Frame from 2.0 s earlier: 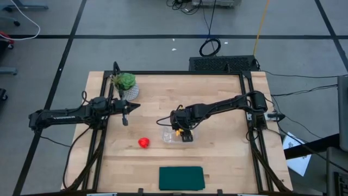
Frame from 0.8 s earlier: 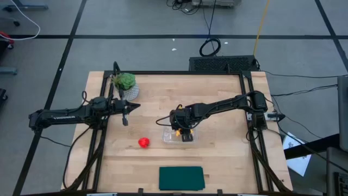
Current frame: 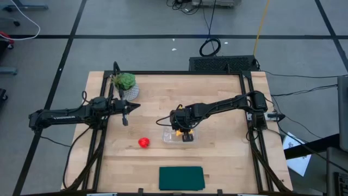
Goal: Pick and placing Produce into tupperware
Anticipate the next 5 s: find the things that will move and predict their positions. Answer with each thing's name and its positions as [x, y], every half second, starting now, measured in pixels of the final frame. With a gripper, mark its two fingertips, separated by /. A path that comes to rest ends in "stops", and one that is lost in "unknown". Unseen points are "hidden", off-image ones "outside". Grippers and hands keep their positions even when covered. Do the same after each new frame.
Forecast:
robot's right gripper: [180, 130]/[180, 130] [182, 130]/[182, 129] [182, 127]/[182, 127] [182, 125]/[182, 125] [185, 122]/[185, 122] [192, 114]/[192, 114] [200, 109]/[200, 108] [211, 105]/[210, 105] [218, 108]/[218, 108] [213, 106]/[213, 106] [215, 99]/[215, 99]

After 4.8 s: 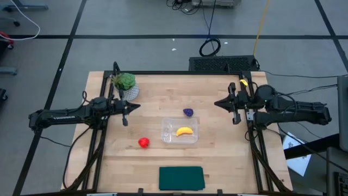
robot's left gripper: [141, 105]/[141, 106] [140, 104]/[140, 105] [140, 105]/[140, 105] [140, 105]/[140, 105] [140, 105]/[140, 105] [140, 105]/[140, 105] [141, 106]/[141, 107] [141, 107]/[141, 108] [140, 107]/[140, 107] [137, 112]/[137, 112] [142, 112]/[142, 113]
robot's right gripper: [215, 103]/[215, 102] [213, 103]/[213, 103] [214, 110]/[214, 110] [216, 113]/[216, 113] stops

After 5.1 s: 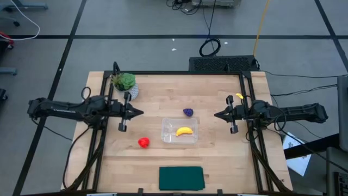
robot's left gripper: [144, 113]/[143, 113] [148, 115]/[148, 115] [148, 115]/[148, 115] [153, 122]/[153, 122] [151, 123]/[151, 123] [154, 126]/[154, 126] [153, 127]/[153, 127] [147, 130]/[147, 130] [147, 134]/[147, 134] [145, 137]/[145, 137] [145, 137]/[145, 138]

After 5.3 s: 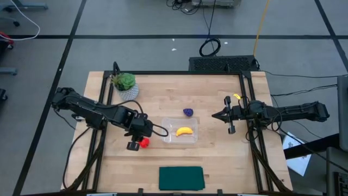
robot's left gripper: [146, 135]/[144, 139] [146, 133]/[144, 141] [147, 131]/[143, 142] [147, 132]/[144, 143] [147, 133]/[144, 145] [143, 132]/[141, 145] [147, 134]/[144, 147] stops

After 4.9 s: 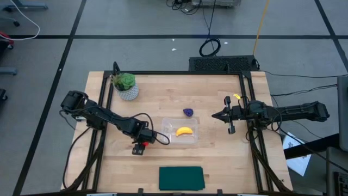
red toy apple: [144, 142] [144, 142] [144, 141] [145, 140] [147, 138] [151, 135] [151, 127] [152, 120] [156, 116] [159, 113] [164, 110]
robot's left gripper: [147, 137]/[145, 146] [144, 136]/[142, 146] [147, 135]/[144, 145] [149, 135]/[145, 145] [151, 132]/[147, 142] [155, 129]/[151, 139] [155, 122]/[150, 133] [155, 114]/[152, 125] [159, 111]/[156, 122] [162, 107]/[160, 118] [167, 105]/[165, 117]

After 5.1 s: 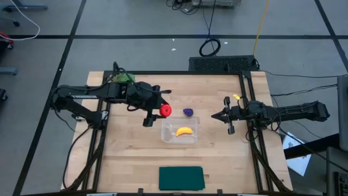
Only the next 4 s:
red toy apple: [165, 110] [171, 110] [177, 110] [179, 112] [176, 114] [174, 117] [175, 122] [173, 125] [172, 126]
robot's left gripper: [169, 105]/[166, 117] [173, 103]/[171, 114] [180, 103]/[178, 115] [183, 108]/[181, 118] [178, 109]/[176, 119] [176, 114]/[175, 123] [176, 119]/[175, 128] stops

